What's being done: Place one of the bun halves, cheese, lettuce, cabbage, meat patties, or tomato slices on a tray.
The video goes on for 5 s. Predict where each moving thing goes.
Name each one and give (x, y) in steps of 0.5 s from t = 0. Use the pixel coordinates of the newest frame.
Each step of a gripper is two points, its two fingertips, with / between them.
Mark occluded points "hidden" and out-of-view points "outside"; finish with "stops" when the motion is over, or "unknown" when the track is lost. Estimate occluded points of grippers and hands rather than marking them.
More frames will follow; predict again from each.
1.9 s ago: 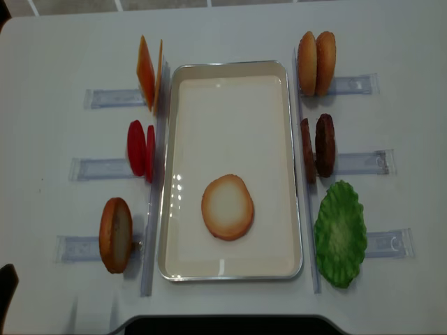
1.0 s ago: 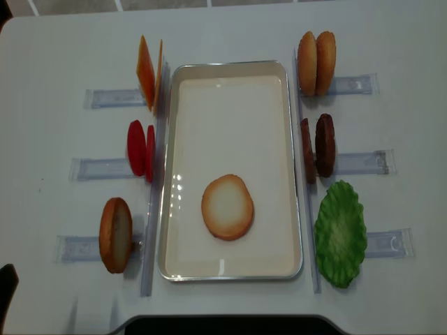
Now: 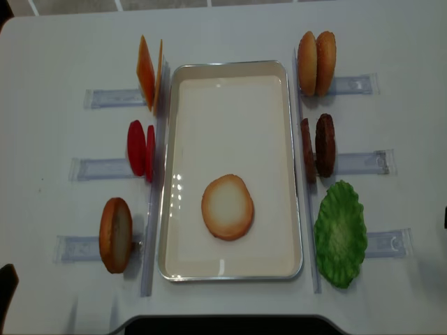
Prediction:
green lettuce leaf: (342, 232) (342, 232) (342, 232) (342, 232) (342, 232) (342, 232) (340, 231) (339, 231) (328, 230) (291, 223) (253, 217)
right gripper: outside (445, 234)/(436, 217) (413, 236)/(401, 223) (381, 238)/(365, 228) (345, 221)/(335, 202) (339, 223)/(323, 207) (335, 219)/(321, 208) (331, 216)/(320, 210) (320, 212)/(312, 211) (287, 209)/(283, 209) (254, 205)/(253, 208)

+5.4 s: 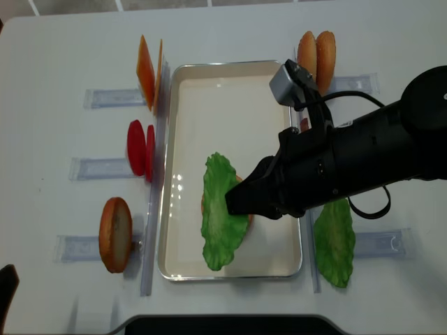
green lettuce leaf: (223, 212) (205, 195) (200, 190) (205, 196) (212, 200) (216, 202) (220, 202) (226, 202) (228, 203) stops
right gripper: (227, 202)/(230, 207) (210, 187)/(213, 192) (205, 182)/(208, 186) (210, 187)/(213, 191) (218, 193)/(220, 196) (225, 195)/(228, 198) (231, 194)/(234, 198) (236, 196)/(239, 200) (234, 190)/(244, 198) (224, 168)/(251, 187) (287, 166)/(306, 187)

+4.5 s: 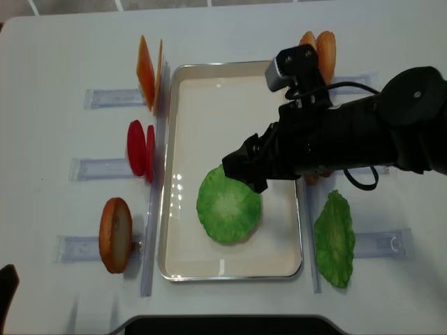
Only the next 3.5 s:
right gripper: (223, 167)/(251, 187) (290, 166)/(309, 187) (356, 164)/(366, 187) (416, 165)/(417, 188) outside outside outside outside

